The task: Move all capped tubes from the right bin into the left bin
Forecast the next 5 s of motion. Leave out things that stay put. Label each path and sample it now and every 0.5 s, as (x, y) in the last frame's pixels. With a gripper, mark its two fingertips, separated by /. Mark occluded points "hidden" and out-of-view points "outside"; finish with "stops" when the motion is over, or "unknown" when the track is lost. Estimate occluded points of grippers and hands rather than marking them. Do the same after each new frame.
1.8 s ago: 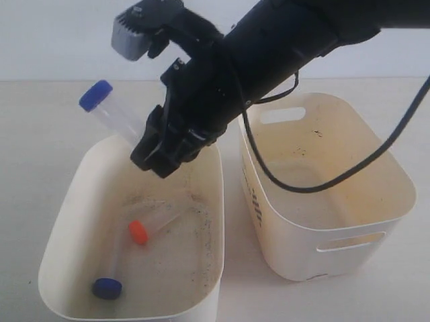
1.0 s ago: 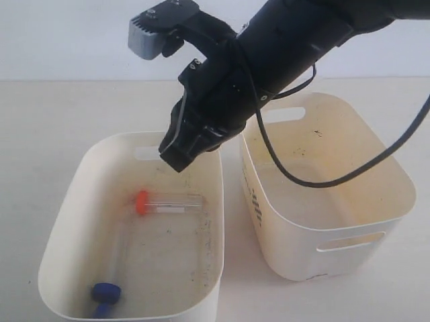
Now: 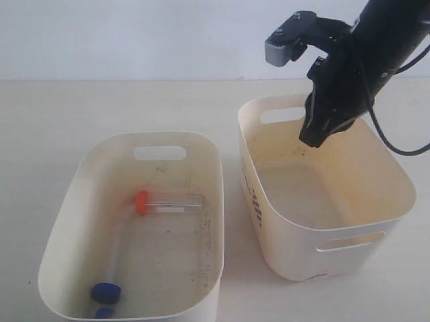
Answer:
robot's right gripper: (304, 138)/(304, 138) (305, 132)/(305, 132) (327, 158)/(327, 158) (320, 160)/(320, 160) (311, 191)/(311, 190) (308, 165)/(308, 164) (325, 181)/(325, 180) (332, 201)/(332, 200) (317, 197)/(316, 196) (319, 220)/(302, 188) (319, 240)/(301, 204)

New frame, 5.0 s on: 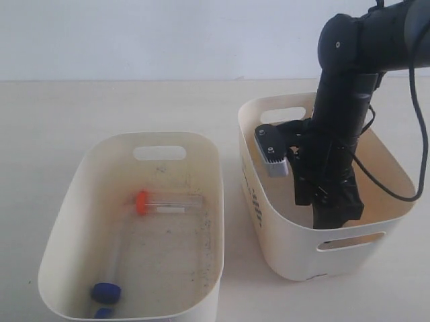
clear tube with orange cap: hidden hidden hidden hidden hidden hidden hidden (315, 227) (309, 187) (298, 115) (198, 107)
robot's right gripper: (319, 240)/(301, 204) (324, 245)/(303, 209) (320, 244)/(300, 208) (326, 262)/(305, 228) (330, 261)/(308, 226) (332, 267)/(312, 235) (327, 261)/(317, 245) (342, 243)/(331, 227) (331, 199)/(321, 181) (324, 128)/(317, 106) (164, 92)/(172, 72)

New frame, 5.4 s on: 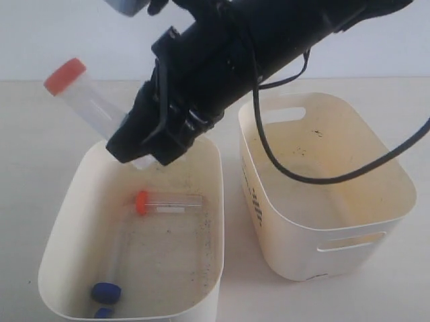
clear tube with orange cap: (99, 113) (153, 226) (167, 221) stops
robot's right gripper: (106, 154)/(121, 132) (126, 154)/(144, 133) (152, 78)/(152, 77) (179, 15)/(180, 14) outside outside outside outside outside stops

